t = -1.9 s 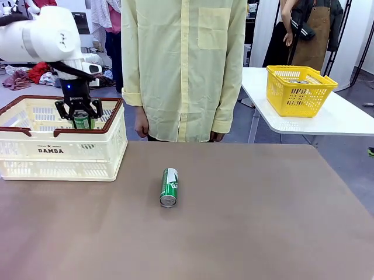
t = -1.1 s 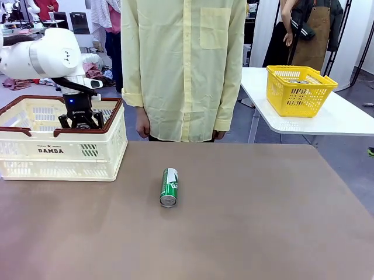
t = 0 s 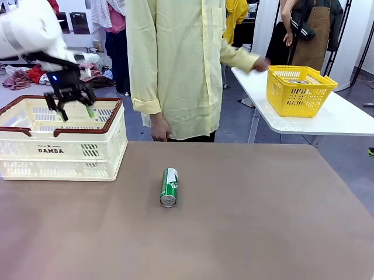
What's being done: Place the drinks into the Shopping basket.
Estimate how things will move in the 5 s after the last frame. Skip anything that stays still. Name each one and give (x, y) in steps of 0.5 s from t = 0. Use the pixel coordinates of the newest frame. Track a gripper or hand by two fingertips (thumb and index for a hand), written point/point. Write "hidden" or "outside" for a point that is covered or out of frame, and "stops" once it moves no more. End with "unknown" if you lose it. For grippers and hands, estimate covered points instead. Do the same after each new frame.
blue Pocari Sweat can: (291, 93) (291, 93) (291, 93) (291, 93) (291, 93) (291, 93) (291, 91) (292, 86) (292, 81) (270, 100) (248, 119)
human hand on the left: (168, 138)/(165, 142) (167, 138)/(163, 142) (165, 138)/(161, 142) (161, 138)/(158, 142) (156, 137)/(153, 141) (154, 137)/(150, 141) (154, 137)/(150, 141) (155, 137)/(151, 141) (156, 137)/(153, 141) (154, 136)/(150, 140) (151, 135)/(148, 139)
human hand on the right: (266, 69)/(271, 65) (292, 83)/(297, 84) (289, 83)/(295, 84) (289, 83)/(294, 84) (289, 83)/(295, 83) (289, 83)/(295, 83) (289, 82)/(295, 83) (289, 81)/(295, 82) (289, 79)/(295, 80) (265, 94)/(276, 97) (241, 108)/(256, 113)
robot's left gripper: (91, 116)/(67, 120) (62, 58)/(53, 82) outside outside outside outside outside (42, 69)/(37, 105) (148, 104)/(122, 120) (154, 110)/(126, 123) (171, 139)/(145, 146)

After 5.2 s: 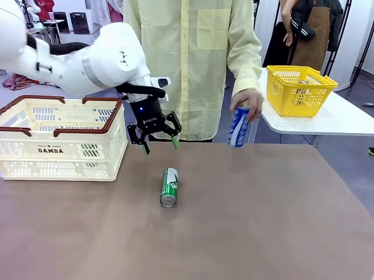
blue Pocari Sweat can: (239, 127) (222, 153) (213, 174) (217, 177) stops
human hand on the left: (150, 134)/(147, 138) (146, 130)/(143, 134) (145, 128)/(142, 132) (144, 127)/(141, 131) (147, 131)/(144, 135) (154, 131)/(150, 135) (160, 128)/(157, 133) (164, 128)/(161, 133) (164, 129)/(161, 134) (160, 129)/(157, 134) (155, 129)/(152, 134)
human hand on the right: (231, 114)/(248, 120) (216, 137)/(226, 148) (207, 157)/(213, 171) (210, 162)/(217, 177) (242, 132)/(247, 133) (224, 129)/(227, 132) (234, 136)/(237, 139) (226, 135)/(228, 139) (226, 135)/(229, 139) (224, 134)/(227, 137) (220, 134)/(223, 138)
robot's left gripper: (176, 148)/(150, 154) (149, 132)/(124, 144) (5, 132)/outside outside outside (91, 119)/(69, 141) (157, 129)/(128, 139) (172, 156)/(145, 160) (184, 177)/(159, 177) (185, 187)/(159, 187) (184, 189)/(159, 188)

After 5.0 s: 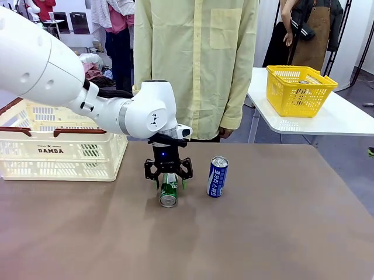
green soda can: (169, 187) (169, 188) (168, 183) (157, 157) (141, 128) (128, 119) (105, 97) (60, 90) (35, 99) (34, 109) (36, 117)
robot's left gripper: (184, 189)/(159, 188) (179, 190)/(162, 190) (178, 190)/(163, 190) (168, 155)/(152, 157) (151, 127)/(132, 132) (153, 132)/(134, 136) (133, 108)/(114, 113) (63, 85)/(46, 88) (43, 112)/(26, 115) (46, 111)/(28, 115) (46, 116)/(29, 118)

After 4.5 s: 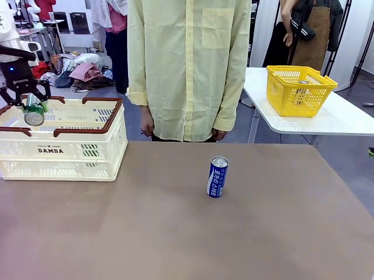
green soda can: (34, 109) (36, 117) (37, 125) (36, 135) (41, 142) (48, 149) (55, 156) (65, 157) (66, 157) (59, 157) (55, 157)
robot's left gripper: (46, 111)/(28, 115) (46, 116)/(29, 118) (47, 128)/(31, 128) (44, 137)/(29, 137) (46, 138)/(30, 138) (50, 134)/(25, 133) (52, 128)/(28, 129) (47, 65)/(27, 80) outside outside outside

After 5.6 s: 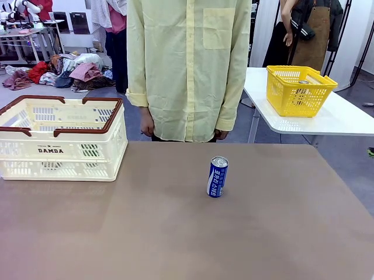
blue Pocari Sweat can: (301, 94) (301, 94) (301, 94) (301, 94) (301, 94) (301, 94) (302, 87) (306, 68) (268, 85) (222, 107) (189, 123)
human hand on the left: (153, 132)/(150, 136) (152, 133)/(149, 137) (152, 133)/(149, 137) (156, 135)/(153, 139) (167, 137)/(163, 141) (180, 138)/(177, 142) (177, 138)/(173, 142) (170, 138)/(166, 142) (158, 135)/(155, 139) (147, 133)/(144, 137) (144, 131)/(141, 135)
human hand on the right: (215, 135)/(218, 139) (215, 136)/(218, 139) (214, 136)/(217, 139) (218, 132)/(221, 136) (230, 120)/(233, 122) (268, 90)/(275, 89) (299, 76)/(306, 75) (301, 63)/(310, 62) (264, 77)/(273, 83) (217, 97)/(228, 112) (186, 112)/(193, 130)
robot's left gripper: outside outside outside outside (101, 64)/(88, 90) (177, 109)/(152, 124) (182, 114)/(157, 128) (202, 109)/(174, 126) (251, 120)/(220, 134) (214, 110)/(184, 125) (116, 150)/(90, 177)

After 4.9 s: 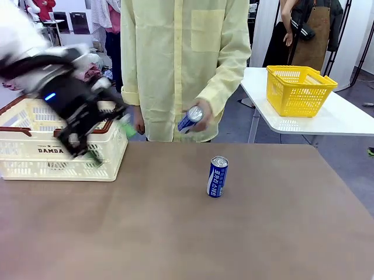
blue Pocari Sweat can: (191, 120) (184, 138) (178, 156) (172, 173) (167, 188) stops
human hand on the left: (144, 131)/(141, 135) (145, 131)/(142, 135) (146, 130)/(143, 134) (147, 130)/(145, 134) (150, 130)/(147, 134) (157, 127)/(154, 132) (159, 127)/(156, 131) (156, 128)/(153, 132) (154, 128)/(151, 132) (152, 129)/(149, 133) (151, 129)/(148, 133)
human hand on the right: (184, 111)/(191, 129) (195, 115)/(201, 130) (206, 120)/(210, 131) (216, 125)/(220, 132) (225, 130)/(228, 134) (225, 136)/(229, 139) (224, 138)/(228, 141) (222, 137)/(226, 140) (220, 136)/(223, 139) (216, 135)/(219, 138) (213, 134)/(216, 138)
robot's left gripper: (132, 137)/(104, 163) (113, 153)/(86, 181) (113, 153)/(86, 181) (101, 168)/(75, 197) (108, 132)/(83, 160) (105, 130)/(79, 157) (153, 126)/(123, 145) (206, 141)/(174, 146) (236, 155)/(205, 156) (242, 158)/(212, 158) (235, 163)/(207, 162)

